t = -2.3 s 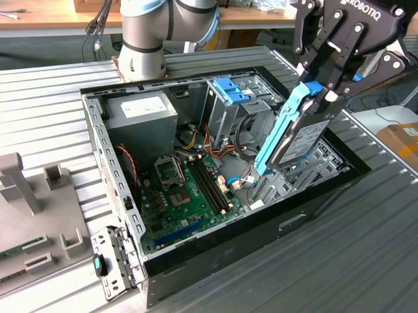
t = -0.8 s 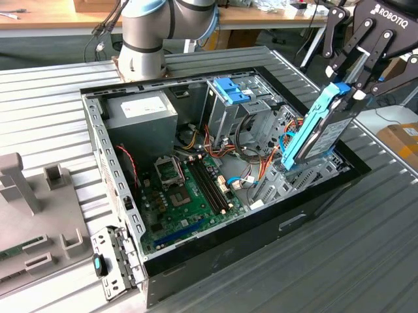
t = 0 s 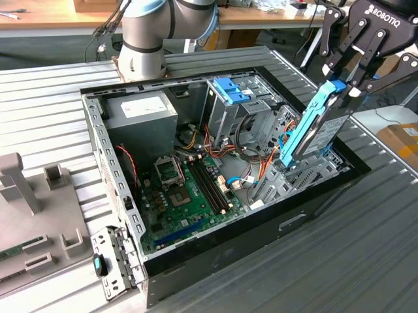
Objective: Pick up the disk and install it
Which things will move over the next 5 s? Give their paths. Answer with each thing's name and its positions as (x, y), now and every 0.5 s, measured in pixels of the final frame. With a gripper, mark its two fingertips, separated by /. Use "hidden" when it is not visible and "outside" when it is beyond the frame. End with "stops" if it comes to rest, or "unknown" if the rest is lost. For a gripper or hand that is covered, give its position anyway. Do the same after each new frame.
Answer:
hard disk in blue caddy: (329, 120) (328, 121) (326, 122) (325, 124) (324, 125) (323, 125) (321, 128) (320, 130) (320, 131) (318, 134) (316, 138)
gripper: (325, 91)/(339, 103) (324, 93)/(338, 105) (323, 94)/(337, 106) (322, 96)/(335, 108) (321, 97)/(334, 109) (320, 97)/(333, 109) (318, 101)/(331, 112) (317, 102)/(330, 113) (317, 103)/(330, 114) (315, 106)/(327, 118) (312, 111)/(325, 122)

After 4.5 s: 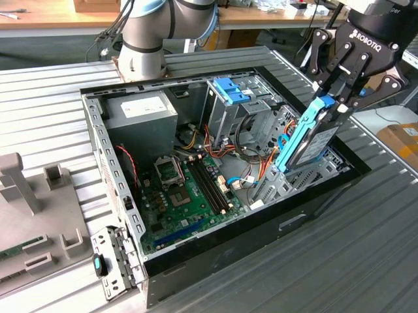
hard disk in blue caddy: (318, 134) (316, 138) (315, 139) (318, 136) (320, 133) (323, 130) (330, 121) (328, 123) (325, 128) (322, 133) (320, 135)
gripper: (315, 106)/(327, 118) (312, 111)/(325, 122) (311, 116)/(323, 127) (310, 120)/(323, 132) (312, 119)/(325, 130) (323, 103)/(336, 115) (329, 93)/(343, 105) (326, 97)/(339, 109) (324, 101)/(337, 112) (321, 106)/(334, 117) (318, 109)/(331, 121)

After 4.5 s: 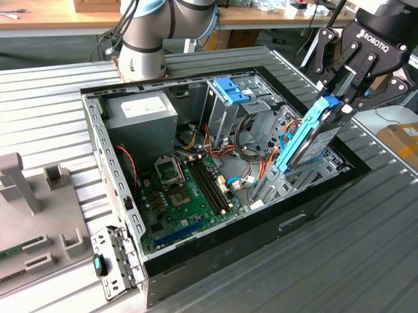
hard disk in blue caddy: (322, 133) (320, 135) (318, 137) (317, 139) (315, 141) (313, 143) (312, 146) stops
gripper: (321, 106)/(334, 117) (318, 109)/(331, 121) (317, 108)/(330, 120) (314, 111)/(327, 122) (312, 114)/(325, 125) (309, 119)/(321, 130) (308, 121)/(320, 132) stops

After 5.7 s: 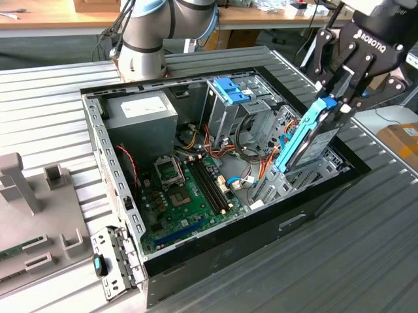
hard disk in blue caddy: (321, 134) (338, 112) (355, 90) (342, 96) (328, 102) (314, 108) (310, 110) (321, 108) (325, 110) (326, 114) (325, 118)
gripper: (320, 103)/(333, 114) (338, 76)/(353, 88) (352, 54)/(369, 66) (350, 49)/(367, 61) (318, 74)/(334, 87) (306, 84)/(321, 96) (306, 78)/(320, 90) (319, 76)/(333, 87) (322, 79)/(336, 91) (323, 83)/(337, 94) (323, 86)/(337, 97)

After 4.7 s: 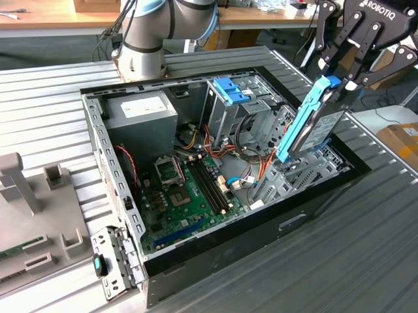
hard disk in blue caddy: (325, 115) (325, 119) (323, 124) (320, 129) (319, 131) (318, 133) (317, 137) (316, 140) (311, 146) (294, 168) (287, 176)
gripper: (322, 84)/(336, 96) (323, 88)/(336, 100) (321, 95)/(334, 106) (319, 100)/(331, 111) (317, 103)/(329, 115) (317, 104)/(329, 116) (317, 107)/(329, 119) (316, 114)/(328, 125) (316, 114)/(328, 126) (314, 112)/(330, 127) (318, 111)/(334, 126)

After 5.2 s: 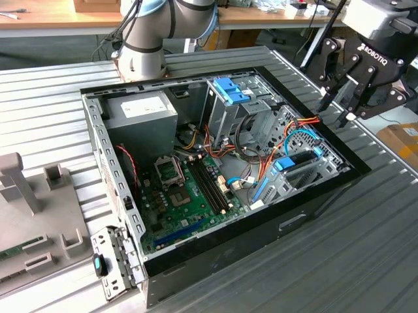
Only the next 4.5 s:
gripper: (324, 110)/(339, 124) (334, 106)/(349, 120) (334, 106)/(350, 119) (332, 108)/(347, 122) (332, 108)/(347, 122) (331, 109)/(346, 122) (325, 111)/(340, 125) (320, 114)/(335, 128) stops

